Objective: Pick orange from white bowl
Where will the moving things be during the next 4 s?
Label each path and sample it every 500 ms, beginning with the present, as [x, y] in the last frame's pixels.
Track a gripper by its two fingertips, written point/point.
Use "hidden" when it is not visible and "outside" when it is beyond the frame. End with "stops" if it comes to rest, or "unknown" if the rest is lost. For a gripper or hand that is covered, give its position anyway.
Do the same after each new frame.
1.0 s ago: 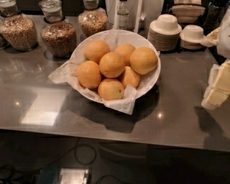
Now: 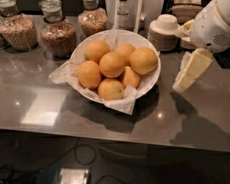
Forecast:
orange: [144, 60] [144, 60] [144, 60] [144, 60] [144, 61] [144, 60] [148, 59] [155, 48] [153, 41]
robot gripper: [176, 89]/[175, 33] [160, 86]/[159, 35] [148, 87]/[148, 41] [140, 85]/[139, 48] [139, 82]/[139, 50] [138, 77]/[140, 50] [142, 74]/[144, 47] [148, 67]/[152, 36] [145, 65]/[150, 28]

